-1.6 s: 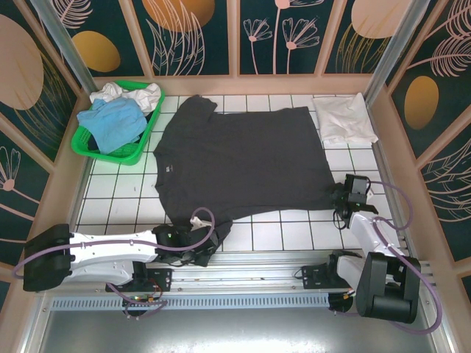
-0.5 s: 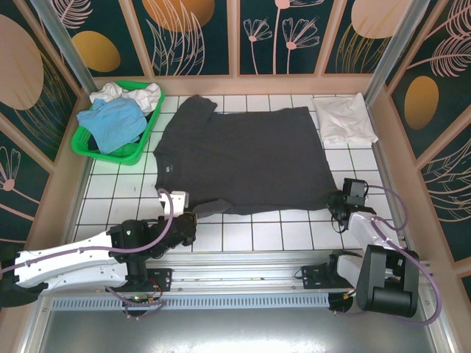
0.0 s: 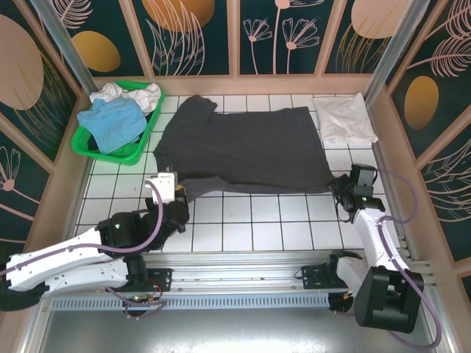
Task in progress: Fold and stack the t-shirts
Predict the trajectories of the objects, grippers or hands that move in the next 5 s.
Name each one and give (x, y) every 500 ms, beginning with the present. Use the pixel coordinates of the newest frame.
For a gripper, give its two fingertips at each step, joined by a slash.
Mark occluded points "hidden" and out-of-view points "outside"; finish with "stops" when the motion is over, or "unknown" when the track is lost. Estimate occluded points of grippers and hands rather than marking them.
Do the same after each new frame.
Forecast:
left gripper: (184, 188)/(183, 190) (184, 164)/(184, 166) (184, 147)/(186, 149) (184, 140)/(186, 141) (189, 137)/(192, 139) (194, 148)/(197, 155) (195, 159)/(199, 172) (188, 169)/(191, 182) (185, 177)/(189, 188) stops
right gripper: (329, 183)/(330, 186) (323, 166)/(324, 169) (319, 155)/(320, 158) (317, 153)/(318, 156) (315, 149)/(317, 152) (308, 156)/(308, 163) (303, 165)/(301, 176) (312, 175)/(310, 186) (319, 177)/(317, 187) (320, 173)/(318, 184) (321, 170)/(319, 180)

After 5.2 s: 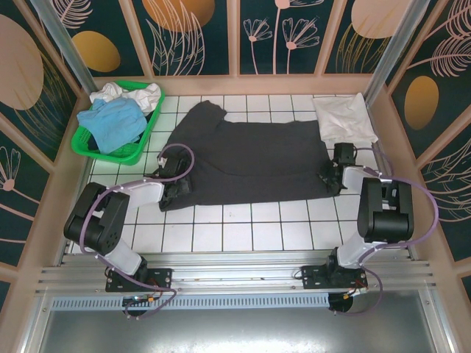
left gripper: (183, 181)/(186, 193) (184, 178)/(189, 189) (176, 194)/(181, 205) (174, 203)/(179, 214) (172, 201)/(177, 212) (175, 183)/(179, 194) (197, 158)/(196, 171) (207, 149)/(203, 162) (202, 146)/(199, 156) (204, 157)/(202, 163) (197, 151)/(195, 154)
right gripper: (322, 169)/(320, 179) (301, 163)/(298, 175) (298, 172)/(295, 183) (300, 170)/(297, 182) (301, 169)/(298, 181) (298, 173)/(295, 184) (295, 174)/(292, 185) stops

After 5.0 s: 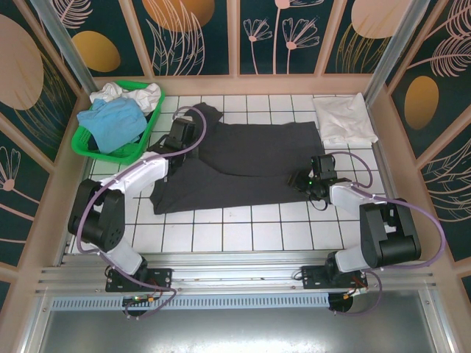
left gripper: (197, 151)/(195, 154) (197, 151)/(195, 161) (185, 165)/(185, 177) (180, 171)/(180, 182) (177, 170)/(177, 181) (174, 169)/(174, 180) (181, 160)/(182, 172) (185, 155)/(186, 167) (176, 163)/(178, 175) (174, 167)/(176, 179) (181, 184)/(184, 197)
right gripper: (292, 174)/(289, 185) (274, 169)/(271, 182) (215, 157)/(216, 169) (198, 157)/(200, 169) (203, 157)/(205, 170) (210, 157)/(212, 171) (211, 157)/(212, 170) (211, 156)/(213, 170) (216, 159)/(217, 172) (235, 170)/(236, 184) (246, 166)/(245, 179)

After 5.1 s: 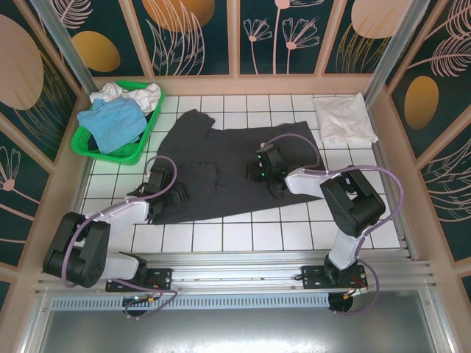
dark grey t-shirt: (230, 170) (230, 172) (230, 172) (229, 173) (229, 174) (229, 174) (228, 171) (229, 175) (230, 181) (232, 186) (233, 189)
left gripper: (183, 187)/(185, 201) (178, 188)/(181, 201) (191, 182)/(193, 194) (192, 133)/(194, 146) (199, 114)/(195, 125) (195, 116)/(193, 120) (187, 108)/(186, 110) (174, 126)/(173, 129) (173, 149)/(172, 151) (176, 170)/(174, 173) (176, 184)/(174, 187)
right gripper: (248, 165)/(247, 178) (266, 171)/(264, 185) (280, 190)/(278, 202) (288, 143)/(287, 156) (290, 121)/(288, 133) (292, 123)/(291, 128) (295, 124)/(295, 127) (303, 132)/(303, 135) (308, 143)/(308, 146) (311, 154)/(312, 157) (315, 163)/(316, 166)

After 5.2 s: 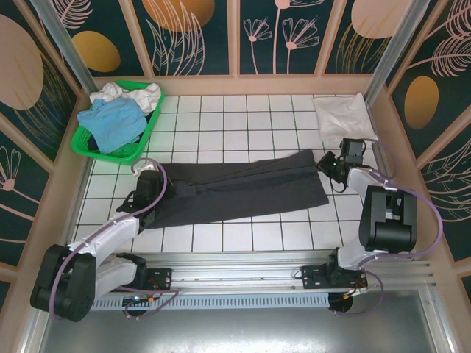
left gripper: (174, 186)/(172, 189) (176, 183)/(175, 192) (183, 162)/(186, 175) (185, 162)/(187, 175) (184, 162)/(185, 174) (182, 164)/(183, 175) (179, 166)/(179, 175) (179, 166)/(179, 175) (179, 165)/(179, 174) (177, 163)/(177, 172) (179, 154)/(181, 166)
right gripper: (317, 165)/(318, 168) (313, 161)/(313, 168) (287, 138)/(284, 150) (295, 150)/(291, 161) (300, 152)/(296, 162) (303, 153)/(300, 163) (305, 154)/(302, 163) (303, 156)/(300, 164) (301, 160)/(299, 168) (305, 166)/(302, 175) (294, 156)/(290, 166)

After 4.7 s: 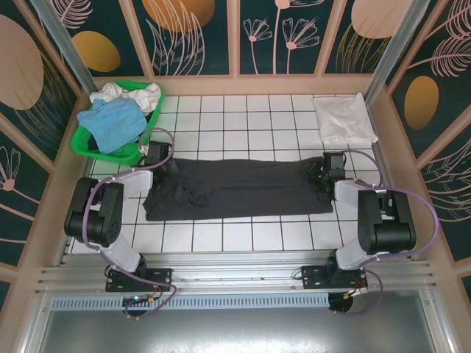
left gripper: (176, 163)/(177, 172) (180, 149)/(184, 162) (189, 150)/(192, 163) (194, 151)/(196, 164) (193, 150)/(195, 164) (191, 150)/(194, 163) (185, 182)/(186, 195) (177, 194)/(179, 207) (174, 194)/(177, 206) (183, 195)/(185, 208) (194, 198)/(194, 212)
right gripper: (307, 166)/(304, 176) (285, 149)/(281, 160) (299, 149)/(295, 160) (307, 148)/(303, 159) (307, 147)/(303, 158) (307, 146)/(303, 157) (302, 156)/(299, 167) stops

